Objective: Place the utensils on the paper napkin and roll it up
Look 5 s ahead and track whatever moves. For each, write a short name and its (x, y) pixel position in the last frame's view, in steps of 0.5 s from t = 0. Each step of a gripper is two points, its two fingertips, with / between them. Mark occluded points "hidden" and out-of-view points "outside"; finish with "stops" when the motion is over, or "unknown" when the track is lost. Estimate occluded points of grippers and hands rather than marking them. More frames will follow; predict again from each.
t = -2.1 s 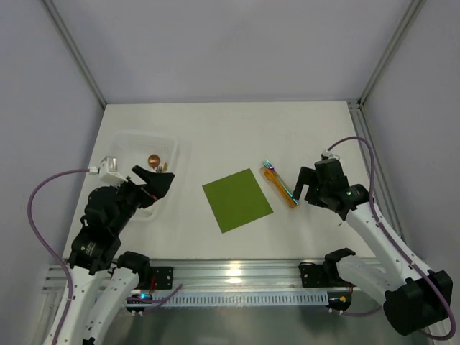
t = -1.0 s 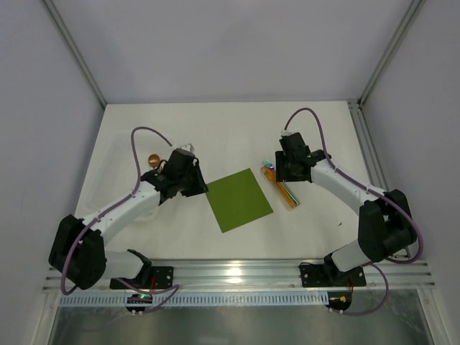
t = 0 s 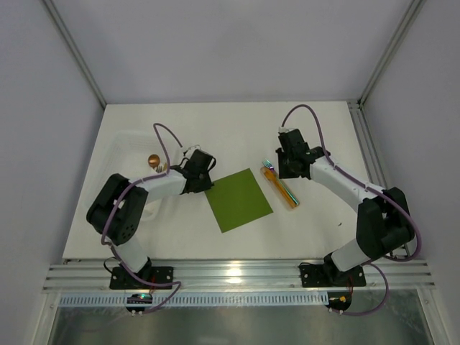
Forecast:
orange plastic knife: (278, 187) (278, 187) (278, 187) (278, 186) (277, 186) (277, 185) (277, 185) (262, 187) (234, 194) stops
robot's left gripper: (208, 187)/(208, 187) (205, 191)/(205, 191) (206, 196)/(206, 196) (206, 191)/(206, 191) (203, 188)/(203, 187) (203, 188)/(204, 188) (203, 189)/(204, 188) (202, 189)/(202, 189) (194, 194)/(194, 194) (189, 194)/(189, 194) (189, 196)/(189, 196)
robot's right gripper: (281, 175)/(285, 175) (279, 175)/(282, 175) (276, 180)/(280, 179) (277, 185)/(280, 184) (278, 187)/(280, 186) (278, 187)/(280, 186) (281, 184)/(281, 184) (262, 178)/(262, 178) (235, 192)/(235, 192) stops

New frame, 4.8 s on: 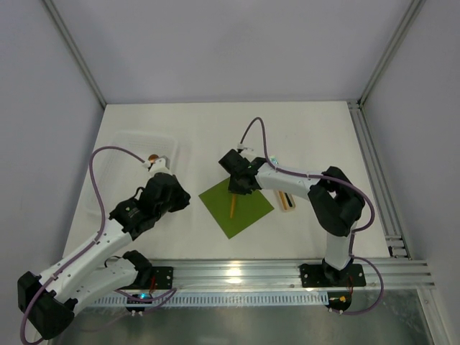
robot's right gripper: (235, 192)/(235, 192) (237, 195)/(238, 195) (238, 197)/(239, 197) (238, 197)/(238, 197) (233, 192)/(234, 192) (234, 195)/(235, 195) (232, 194)/(237, 195) (242, 172)/(247, 172) (281, 180)/(284, 180) stops

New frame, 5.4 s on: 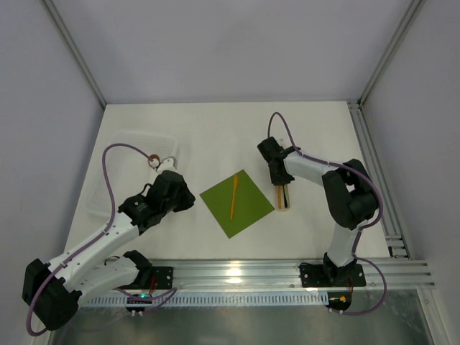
iridescent metal fork: (282, 181) (268, 184) (253, 186) (238, 189) (238, 189) (239, 191) stops
robot's right gripper: (284, 184)/(284, 183) (284, 179)/(284, 179) (253, 178)/(253, 178) (239, 190)/(239, 190) (238, 189)/(239, 189) (240, 192)/(240, 192) stops

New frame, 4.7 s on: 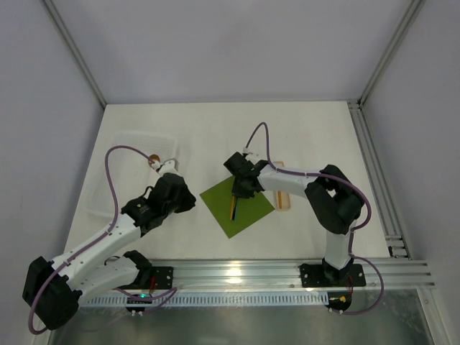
orange plastic spoon: (279, 186) (279, 186) (279, 186) (279, 186) (279, 186) (279, 186) (275, 186) (263, 190) (253, 193) (247, 193) (242, 193)
robot's right gripper: (237, 196)/(239, 196) (240, 183)/(242, 183) (280, 176)/(284, 176) (281, 184)/(284, 185) (279, 182)/(283, 183) (279, 183)/(281, 183) (279, 182)/(279, 182) (275, 176)/(275, 177) (249, 189)/(249, 189) (239, 187)/(239, 187) (239, 186)/(239, 186)

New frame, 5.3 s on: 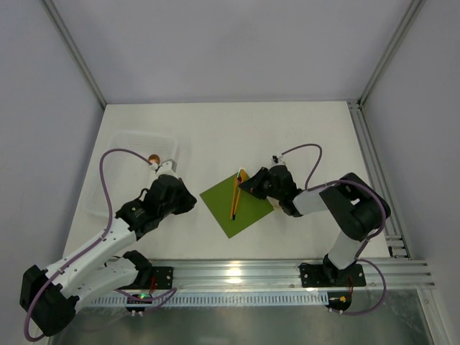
robot's right gripper: (240, 185)/(241, 186) (241, 186)/(243, 188) (235, 176)/(239, 177) (232, 183)/(238, 183) (243, 189)/(249, 190) (242, 192)/(248, 193) (241, 193)/(246, 193) (241, 193)/(246, 193) (243, 194)/(245, 194) (244, 194)/(245, 194) (247, 194)/(247, 194)

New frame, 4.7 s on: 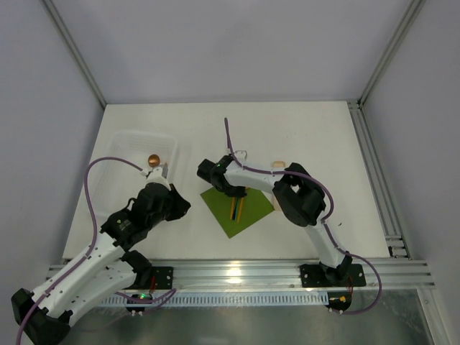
robot's right gripper: (244, 194)/(245, 194) (247, 190)/(248, 191) (260, 197)/(260, 198) (247, 186)/(247, 186) (244, 186)/(244, 186) (243, 187)/(243, 187) (242, 185)/(243, 186) (242, 187)/(244, 188) (242, 187)/(244, 188) (244, 185)/(246, 187) (221, 169)/(230, 170)

